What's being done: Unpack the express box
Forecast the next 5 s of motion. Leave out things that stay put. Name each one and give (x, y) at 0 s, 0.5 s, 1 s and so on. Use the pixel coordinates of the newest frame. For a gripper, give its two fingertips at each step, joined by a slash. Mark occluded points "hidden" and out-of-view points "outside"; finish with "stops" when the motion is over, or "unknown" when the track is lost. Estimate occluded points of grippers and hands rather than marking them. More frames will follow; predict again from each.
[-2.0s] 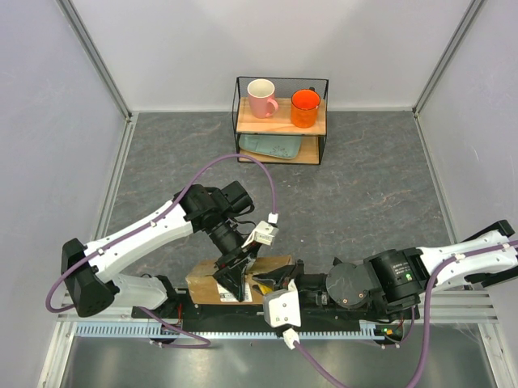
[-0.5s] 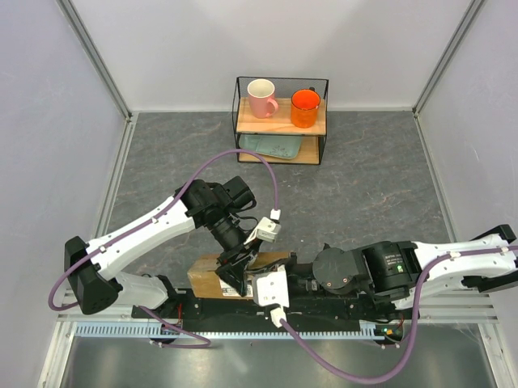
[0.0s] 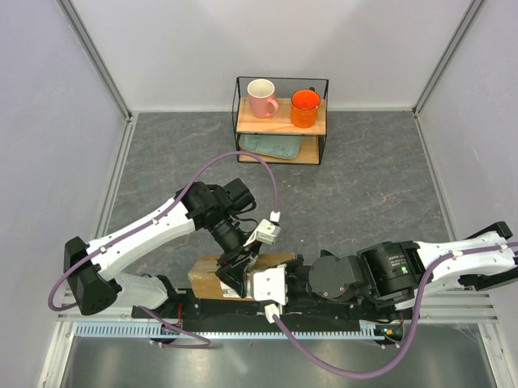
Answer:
brown cardboard express box: (241, 277) (245, 274) (248, 272) (242, 275) (239, 276) (237, 271) (232, 251) (235, 250) stops
yellow utility knife: (261, 279) (261, 278) (264, 277) (276, 280) (274, 279) (285, 274) (299, 268) (299, 266) (294, 266) (277, 268) (267, 265)
robot's left gripper: (255, 279)/(246, 296) (258, 276)/(247, 293) (262, 272)/(250, 290) (256, 275)/(244, 293) (253, 277)/(243, 294) (248, 271)/(240, 290) (233, 244)/(235, 265) (235, 220)/(239, 249) (241, 211)/(240, 248) (263, 237)/(250, 275) (260, 258)/(257, 267)
robot's right gripper: (256, 277)/(256, 271) (259, 276)/(259, 271) (272, 277)/(272, 272) (294, 270)/(294, 270) (284, 273)/(284, 273) (299, 268)/(299, 268) (311, 266)/(311, 266) (310, 265)/(310, 265) (305, 265)/(305, 265) (286, 268)/(286, 268) (272, 266)/(272, 266)

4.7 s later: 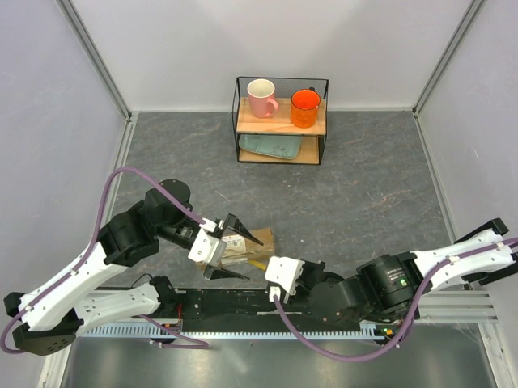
yellow utility knife: (269, 268) (265, 261) (261, 253) (259, 255) (259, 259) (263, 259) (284, 254) (298, 254) (294, 255) (290, 248) (288, 232)
robot's left gripper: (264, 245)/(251, 277) (260, 258)/(260, 258) (259, 248)/(259, 248) (257, 257)/(257, 257) (258, 260)/(258, 260) (258, 258)/(258, 259) (243, 232)/(245, 263) (234, 234)/(237, 262) (235, 230)/(235, 257) (237, 244)/(234, 265) (239, 219)/(236, 247)
robot's right gripper: (279, 267)/(279, 267) (270, 264)/(270, 264) (269, 281)/(278, 250) (261, 280)/(269, 248) (248, 271)/(254, 250) (246, 254)/(247, 252) (279, 244)/(280, 240) (285, 253)/(286, 250) (281, 256)/(283, 252) (277, 240)/(279, 238) (278, 224)/(279, 221)

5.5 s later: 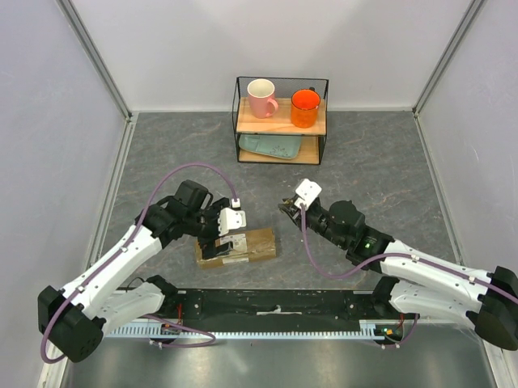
brown cardboard express box: (236, 248) (236, 248) (240, 243) (242, 254) (241, 263) stops
yellow utility knife: (289, 206) (286, 206) (288, 209) (289, 221) (284, 240) (279, 250) (274, 256) (268, 259) (261, 259) (255, 259) (254, 259)
robot's left gripper: (226, 223)/(229, 252) (227, 237)/(229, 264) (232, 229)/(235, 256) (238, 237)/(234, 261) (240, 245)/(231, 265) (242, 246)/(233, 263) stops
robot's right gripper: (280, 203)/(282, 200) (277, 201)/(279, 199) (279, 204)/(281, 201) (282, 215)/(283, 212) (277, 235)/(278, 232) (265, 256)/(265, 253) (259, 259)/(259, 256) (259, 258)/(260, 255) (253, 261)/(253, 258) (249, 259)/(249, 256) (249, 259)/(249, 256)

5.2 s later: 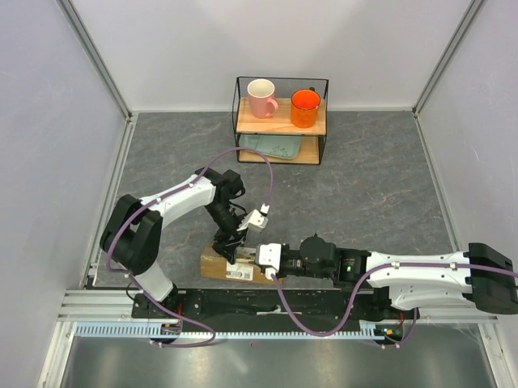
brown cardboard express box: (242, 264) (244, 267) (246, 270) (247, 271) (248, 271) (249, 272) (250, 272) (249, 271) (248, 272) (245, 273) (242, 275)
yellow utility knife: (253, 259) (257, 263) (260, 266) (261, 267) (260, 266) (260, 266) (264, 267) (266, 268) (264, 267) (262, 267) (260, 266)
robot's left gripper: (243, 247)/(235, 263) (244, 248)/(236, 264) (246, 250)/(238, 265) (246, 252)/(240, 265) (246, 254)/(241, 265) (246, 254)/(242, 263) (247, 255)/(243, 263) (247, 254)/(243, 263) (244, 257)/(241, 266) (243, 257)/(239, 265) (234, 254)/(232, 261)
robot's right gripper: (249, 259)/(250, 256) (253, 262)/(253, 259) (264, 265)/(264, 262) (265, 265)/(266, 262) (267, 268)/(268, 265) (266, 265)/(267, 262) (274, 267)/(275, 264) (272, 267)/(273, 264) (269, 259)/(270, 257) (265, 258)/(266, 255) (261, 263)/(261, 260)

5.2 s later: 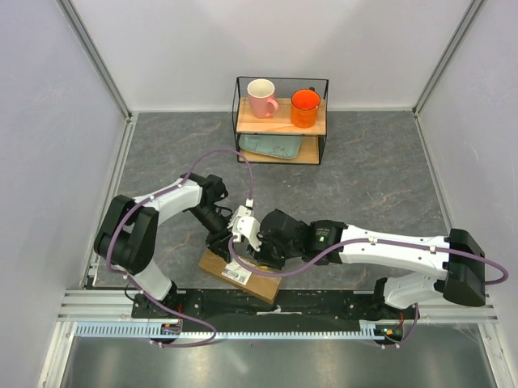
brown cardboard express box: (241, 276) (236, 280) (235, 280) (235, 280) (235, 274) (240, 259) (247, 242) (247, 237) (245, 235) (243, 234) (240, 233)
yellow utility knife: (260, 266) (261, 271) (270, 279) (277, 287) (289, 269) (308, 262) (321, 273) stops
robot's left gripper: (232, 254)/(230, 260) (228, 256)/(227, 262) (228, 257)/(226, 263) (228, 257)/(227, 263) (228, 256)/(227, 262) (231, 234)/(231, 240) (235, 224)/(236, 229) (233, 222)/(234, 225) (233, 216)/(234, 219) (244, 214)/(245, 218) (247, 212)/(247, 216)
robot's right gripper: (259, 263)/(259, 261) (258, 272)/(259, 269) (269, 281)/(271, 278) (292, 300)/(294, 298) (289, 280)/(290, 277) (313, 240)/(320, 236) (288, 231)/(306, 223) (286, 241)/(298, 235) (278, 237)/(295, 231) (274, 231)/(281, 229) (273, 230)/(276, 229)

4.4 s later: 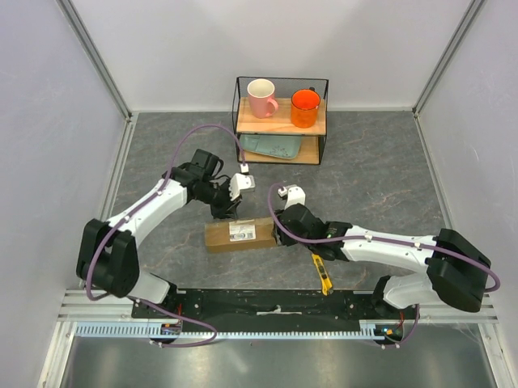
brown cardboard express box: (244, 234) (240, 234) (237, 229) (233, 229) (228, 231) (219, 243) (218, 249) stops
robot's left gripper: (238, 213)/(239, 217) (247, 214)/(248, 218) (246, 210)/(246, 214) (244, 204)/(245, 208) (233, 203)/(234, 206) (222, 212)/(223, 218) (220, 218)/(220, 225) (220, 212)/(222, 217) (221, 209)/(223, 214) (223, 214)/(225, 219) (223, 220)/(224, 225)
robot's right gripper: (273, 232)/(283, 229) (274, 230)/(278, 229) (271, 230)/(274, 229) (268, 234)/(270, 233) (261, 239)/(263, 238) (260, 251)/(261, 251) (273, 268)/(276, 266) (251, 258)/(256, 248) (215, 266)/(216, 250) (210, 264)/(210, 254) (210, 253)/(210, 252)

